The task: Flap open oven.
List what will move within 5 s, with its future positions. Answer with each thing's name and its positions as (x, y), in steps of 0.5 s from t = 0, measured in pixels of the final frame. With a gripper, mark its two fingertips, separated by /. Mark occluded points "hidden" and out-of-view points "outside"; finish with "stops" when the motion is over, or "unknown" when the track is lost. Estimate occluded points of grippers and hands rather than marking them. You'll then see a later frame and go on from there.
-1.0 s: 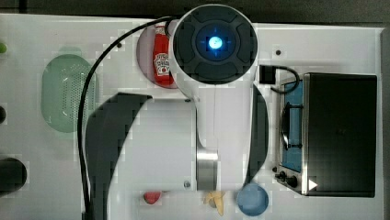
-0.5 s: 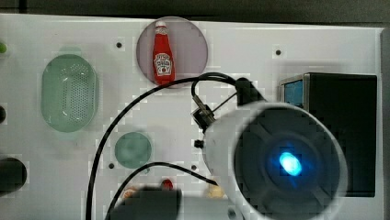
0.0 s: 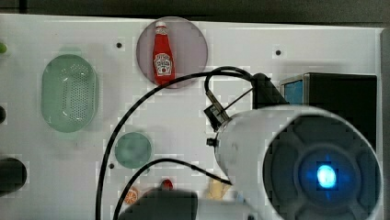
blue oven door with black handle: (292, 126) (292, 126) (292, 126) (292, 126) (292, 126) (292, 126) (286, 125) (274, 125) (265, 124) (261, 124) (258, 124)
gripper: (235, 147)/(222, 128) (241, 153)/(233, 142) (282, 149)/(272, 141) (295, 144)/(284, 140) (304, 133)/(293, 131) (302, 132)/(292, 131) (296, 130)/(286, 130) (275, 125)/(265, 125) (245, 124)/(237, 125) (236, 125)/(230, 126) (227, 118)/(220, 116)

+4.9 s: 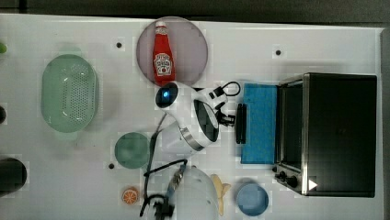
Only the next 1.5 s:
gripper: (231, 123)/(224, 122) (218, 96)/(209, 90) (230, 113)/(220, 104) (232, 132)/(223, 123)

